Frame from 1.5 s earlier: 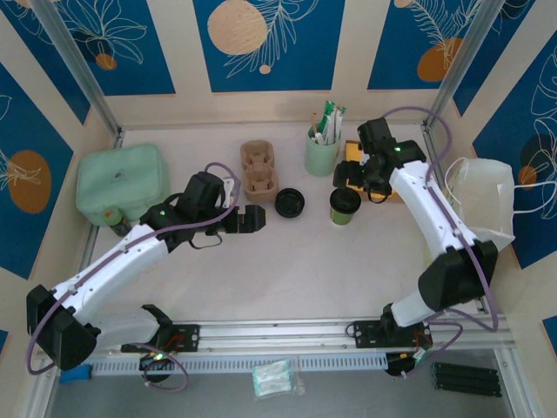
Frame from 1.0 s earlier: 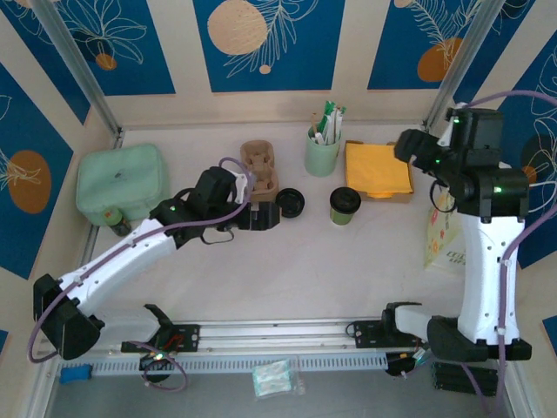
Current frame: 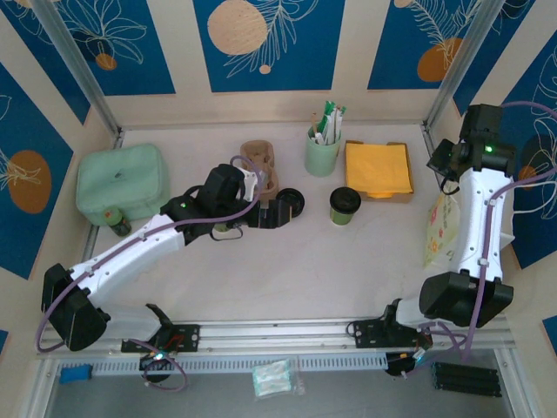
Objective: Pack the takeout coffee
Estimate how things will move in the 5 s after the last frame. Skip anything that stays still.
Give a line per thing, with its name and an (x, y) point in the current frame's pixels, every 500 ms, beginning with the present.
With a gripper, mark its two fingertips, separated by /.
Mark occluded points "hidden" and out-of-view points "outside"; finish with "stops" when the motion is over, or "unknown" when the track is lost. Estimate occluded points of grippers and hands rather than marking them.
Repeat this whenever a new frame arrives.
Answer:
floral paper bag: (470, 213) (451, 186) (433, 159) (354, 174) (308, 198) (283, 205) (281, 218) (279, 220) (274, 229) (268, 237) (266, 239)
robot's left gripper: (264, 213)/(290, 214) (264, 211)/(290, 212) (255, 209)/(283, 210) (218, 191)/(247, 186) (201, 194)/(230, 187) (203, 207)/(231, 200) (205, 213)/(232, 206) (206, 214)/(233, 207) (206, 220)/(233, 213) (203, 225)/(229, 218) (196, 235)/(223, 228)
robot's right gripper: (445, 167)/(448, 168) (456, 152)/(456, 152) (457, 117)/(457, 118) (354, 126)/(354, 126) (292, 150)/(293, 150) (275, 172)/(275, 172) (272, 177)/(273, 177) (271, 186)/(272, 186) (251, 207)/(258, 204) (229, 210)/(254, 199) (277, 202)/(307, 193)

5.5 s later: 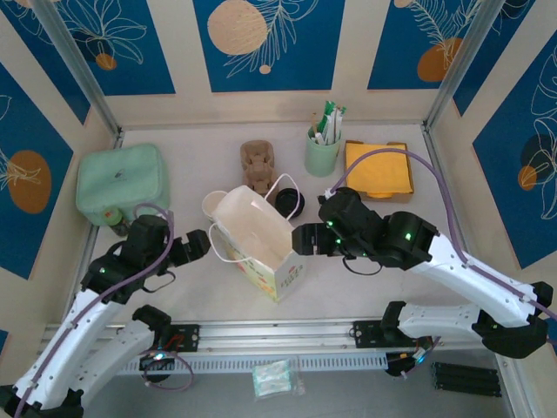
floral paper bag: (260, 242) (260, 242) (260, 242) (260, 242) (254, 237) (237, 226) (210, 210) (198, 204) stops
robot's left gripper: (175, 250)/(204, 239) (163, 222)/(196, 212) (188, 192)/(221, 189) (199, 195)/(228, 195) (195, 193)/(227, 193) (190, 177)/(223, 176) (187, 174)/(221, 173) (186, 175)/(220, 173) (185, 175)/(219, 173) (139, 178)/(178, 172) (107, 221)/(139, 198)
robot's right gripper: (298, 238)/(326, 236) (311, 243)/(338, 242) (322, 276)/(346, 277) (308, 286)/(330, 288) (294, 284)/(315, 285) (276, 271)/(297, 272) (245, 250)/(266, 251) (228, 238)/(249, 240) (234, 228)/(257, 229) (244, 215)/(267, 215) (249, 207)/(272, 208)

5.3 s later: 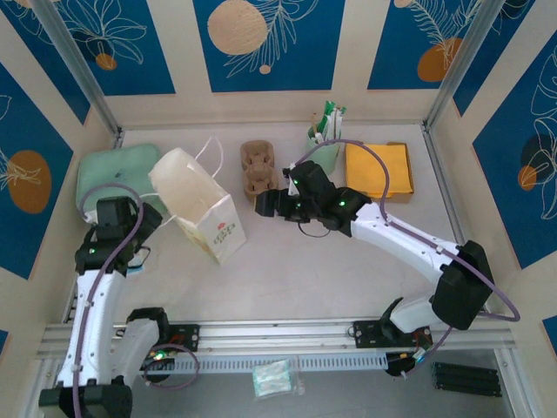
robot's left gripper: (124, 241)/(148, 215) (132, 214)/(155, 190) (133, 182)/(155, 159) (84, 210)/(107, 178) (122, 256)/(138, 225) (141, 234)/(158, 208) (146, 220)/(166, 197) (120, 225)/(138, 199) (98, 192)/(113, 161) (122, 161)/(134, 133) (160, 141)/(178, 120)
robot's right gripper: (259, 206)/(281, 209) (258, 210)/(279, 213) (257, 210)/(278, 213) (260, 207)/(281, 211) (260, 205)/(281, 209) (244, 210)/(265, 213) (242, 216)/(264, 219) (278, 180)/(297, 188) (282, 185)/(292, 191) (275, 182)/(284, 188) (271, 182)/(280, 186)

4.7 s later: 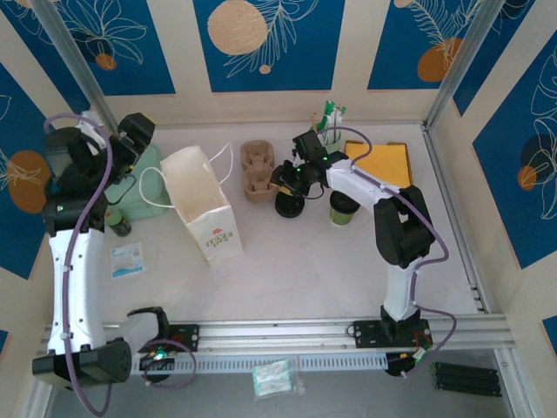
brown pulp cup carrier: (259, 169) (259, 168) (258, 168) (257, 165) (257, 152) (257, 132) (271, 118) (288, 160) (286, 222) (286, 250) (289, 254)
robot's left gripper: (137, 146)/(151, 121) (167, 142)/(185, 122) (171, 144)/(190, 125) (172, 145)/(191, 126) (171, 145)/(191, 126) (171, 146)/(192, 128) (193, 142)/(220, 133) (223, 154)/(253, 152) (233, 164)/(264, 163) (235, 167)/(266, 166) (230, 170)/(261, 169)
robot's right gripper: (273, 184)/(282, 189) (271, 182)/(279, 187) (271, 184)/(278, 189) (273, 185)/(273, 185) (274, 171)/(274, 171) (276, 157)/(276, 157) (294, 146)/(295, 146) (313, 186)/(313, 186) (311, 252)/(311, 252) (311, 272)/(311, 272) (310, 256)/(324, 259)

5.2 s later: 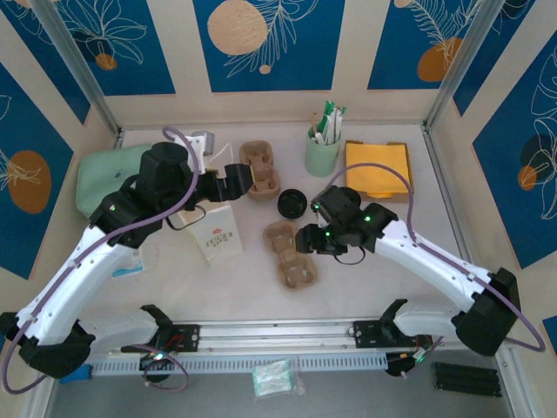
floral paper bag: (202, 206) (202, 206) (202, 206) (202, 206) (202, 206) (202, 206) (202, 206) (202, 206) (202, 206) (202, 206) (215, 210)
brown pulp cup carrier: (291, 255) (291, 255) (291, 255) (291, 255) (291, 255) (292, 254) (292, 250) (295, 237) (309, 228) (321, 221) (330, 218)
robot's left gripper: (220, 173)/(251, 172) (187, 192)/(219, 188) (182, 193)/(215, 188) (183, 193)/(215, 189) (183, 194)/(215, 189) (184, 194)/(216, 189) (184, 194)/(216, 189) (189, 175)/(224, 173) (202, 165)/(239, 172) (219, 167)/(239, 172) (239, 172)/(240, 172)
robot's right gripper: (301, 246)/(318, 246) (279, 251)/(303, 243) (276, 256)/(304, 244) (284, 256)/(300, 249) (286, 257)/(301, 251) (287, 257)/(301, 251) (289, 256)/(299, 252) (292, 238)/(302, 235) (309, 222)/(319, 221) (317, 224)/(327, 223) (327, 218)/(336, 218)

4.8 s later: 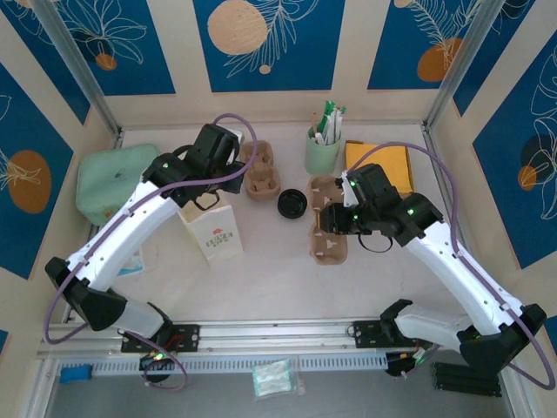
floral paper bag: (203, 206) (232, 216) (261, 221) (266, 219) (275, 207) (278, 205) (278, 204) (275, 205) (265, 215) (251, 232) (247, 237)
brown pulp cup carrier: (327, 220) (333, 214) (336, 207) (339, 205) (340, 201) (343, 190) (338, 174) (320, 162) (286, 160) (262, 163) (256, 165)
robot's left gripper: (234, 171)/(234, 171) (255, 172)/(255, 172) (283, 179)/(284, 179) (282, 169)/(301, 171) (280, 157)/(305, 161) (236, 171)/(263, 173) (241, 207)/(264, 199) (257, 203)/(264, 200) (243, 199)/(245, 199) (234, 207)/(239, 208) (211, 210)/(238, 212)
robot's right gripper: (324, 221)/(334, 221) (330, 215)/(339, 215) (333, 208)/(342, 209) (336, 206)/(345, 207) (336, 204)/(345, 205) (342, 192)/(352, 192) (339, 175)/(349, 175) (321, 162)/(331, 162) (279, 163)/(289, 160) (260, 166)/(270, 163) (252, 171)/(261, 167)

